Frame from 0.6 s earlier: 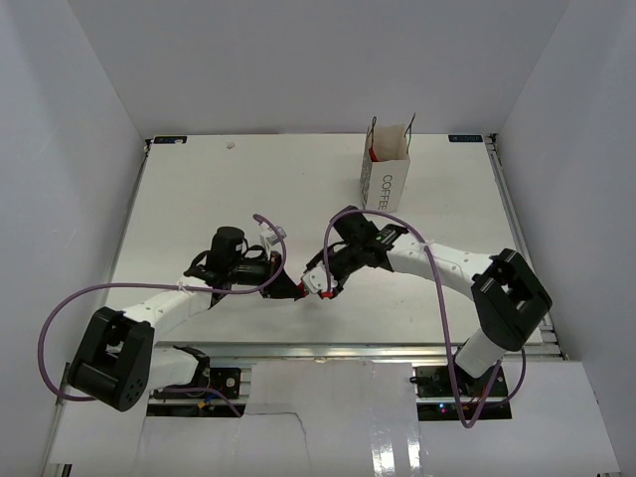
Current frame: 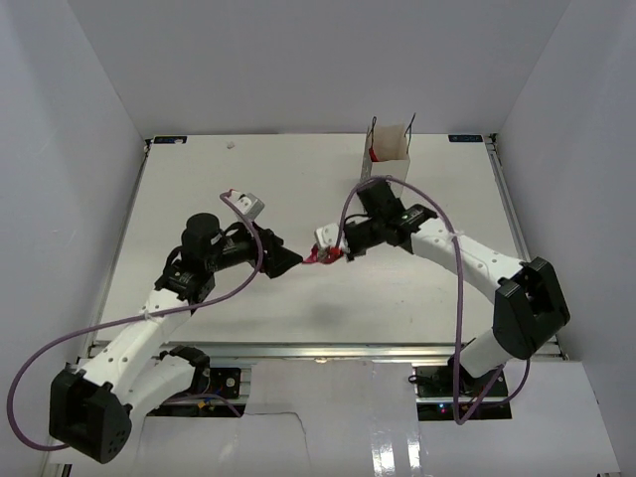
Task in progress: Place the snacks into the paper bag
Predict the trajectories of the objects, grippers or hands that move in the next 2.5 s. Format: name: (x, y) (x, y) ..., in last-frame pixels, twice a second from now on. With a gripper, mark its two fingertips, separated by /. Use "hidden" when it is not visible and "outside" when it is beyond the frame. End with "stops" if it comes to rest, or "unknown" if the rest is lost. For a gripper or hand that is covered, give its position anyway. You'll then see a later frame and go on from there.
red snack packet: (322, 255) (385, 119) (389, 118) hidden hidden hidden
robot's left gripper: (284, 242)/(302, 257) (260, 242)/(284, 257) (258, 249)/(282, 262) (258, 249)/(282, 261) (246, 238)/(274, 244) (243, 237)/(271, 242)
robot's right gripper: (325, 254)/(324, 252) (388, 121)/(391, 120) (390, 124)/(396, 123) (375, 131)/(408, 120) (403, 204)/(433, 190) (442, 220)/(477, 217)

